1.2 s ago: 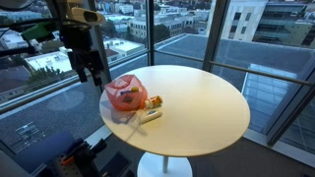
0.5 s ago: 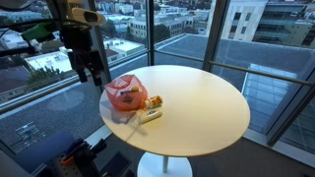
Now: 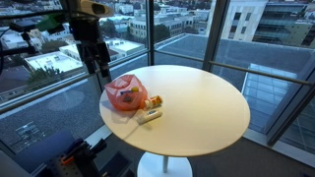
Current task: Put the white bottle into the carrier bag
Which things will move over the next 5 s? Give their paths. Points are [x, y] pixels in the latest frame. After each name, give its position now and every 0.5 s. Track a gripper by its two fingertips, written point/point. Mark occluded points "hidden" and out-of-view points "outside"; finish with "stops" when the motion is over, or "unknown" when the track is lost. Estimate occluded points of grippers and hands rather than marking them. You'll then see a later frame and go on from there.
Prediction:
white bottle with orange label: [154, 102] [154, 102] [154, 102] [154, 102] [154, 102] [154, 102] [154, 102] [154, 102] [155, 99] [156, 95] [152, 81]
gripper: [105, 78]/[93, 75] [122, 64]/[113, 61] [132, 64]/[125, 60] [136, 64]/[129, 60] [148, 76]/[142, 69] [154, 89]/[147, 81] [154, 97]/[148, 90] [156, 103]/[151, 95] [157, 106]/[153, 99] [158, 100]/[155, 95] [156, 83]/[152, 79]

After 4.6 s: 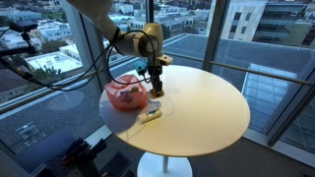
white bottle with orange label: [156, 94] [151, 79] [140, 70] [133, 75] [128, 79] [129, 82] [131, 84] [132, 88] [132, 92] stops
gripper: [158, 97]/[155, 92] [154, 81]/[151, 76] [143, 72]/[140, 68] [134, 77]/[131, 73] [130, 83]/[127, 79] [132, 85]/[129, 81] [134, 85]/[131, 81] [136, 90]/[133, 87] [138, 89]/[133, 84] [137, 80]/[132, 75] [138, 74]/[131, 69]

